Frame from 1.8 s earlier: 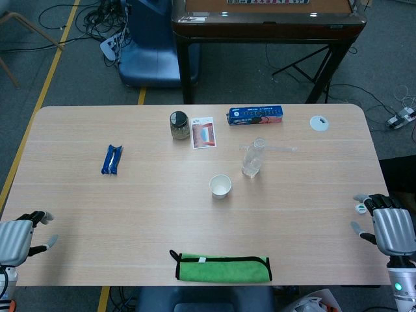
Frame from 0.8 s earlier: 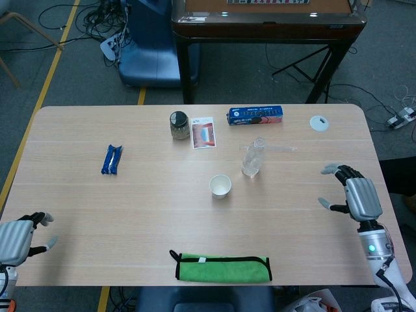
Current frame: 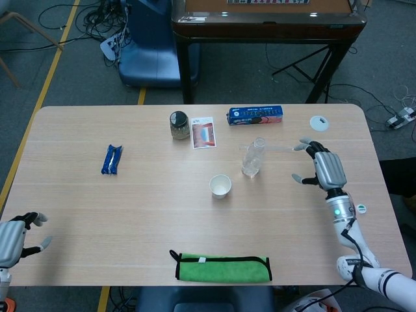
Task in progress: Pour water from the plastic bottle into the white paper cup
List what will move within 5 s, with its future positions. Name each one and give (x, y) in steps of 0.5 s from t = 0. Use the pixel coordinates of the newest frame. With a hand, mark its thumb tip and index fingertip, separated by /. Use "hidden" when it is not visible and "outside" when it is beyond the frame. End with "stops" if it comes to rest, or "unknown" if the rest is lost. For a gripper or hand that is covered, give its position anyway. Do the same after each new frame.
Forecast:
clear plastic bottle: (254, 158) (254, 158) (254, 158) (252, 158) (251, 159) (246, 161) (243, 162) (241, 163) (240, 164) (244, 164) (250, 163)
left robot hand: (51, 237)/(47, 220) (48, 238)/(44, 220) (44, 237)/(39, 220) (42, 238)/(38, 221) (41, 238)/(36, 221) (40, 239)/(34, 222) stops
right robot hand: (292, 175)/(294, 149) (281, 174)/(281, 146) (266, 174)/(265, 146) (259, 174)/(258, 147) (252, 175)/(252, 148) (244, 176)/(246, 150) (241, 178)/(243, 151) (239, 179)/(240, 154) (237, 177)/(239, 157) (240, 175)/(242, 156) (248, 174)/(246, 154)

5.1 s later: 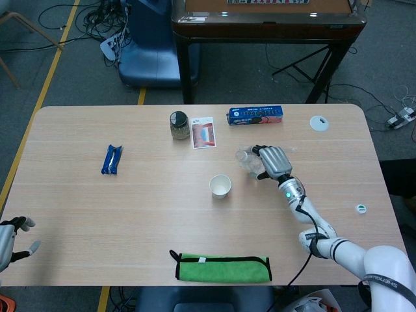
clear plastic bottle: (252, 162) (255, 164) (244, 162) (240, 163) (243, 162) (245, 161) (252, 159) (256, 158) (260, 158) stops
right robot hand: (250, 174)/(246, 154) (257, 173)/(250, 155) (250, 171)/(242, 155) (248, 170)/(239, 156) (249, 170)/(238, 157) (249, 169)/(238, 157) (255, 168)/(243, 156) (258, 168)/(245, 155) (262, 167)/(249, 154) stops

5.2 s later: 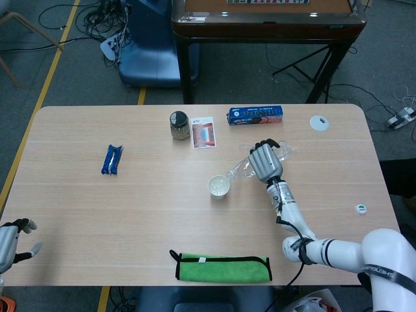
clear plastic bottle: (261, 161) (254, 168) (250, 174) (253, 178) (255, 181) (259, 186) stops
left robot hand: (42, 243)/(36, 228) (42, 244)/(36, 228) (42, 244)/(37, 228) (44, 244)/(39, 229) (44, 244)/(39, 229) (44, 244)/(40, 229) (44, 244)/(40, 229) (46, 244)/(42, 229) (49, 243)/(45, 228) stops
right robot hand: (265, 170)/(251, 156) (259, 176)/(249, 160) (251, 183)/(245, 162) (251, 189)/(250, 167) (253, 192)/(254, 171) (256, 197)/(255, 172) (263, 197)/(258, 169) (275, 198)/(268, 166) (300, 203)/(292, 171) (327, 214)/(322, 180) (334, 225)/(331, 190)

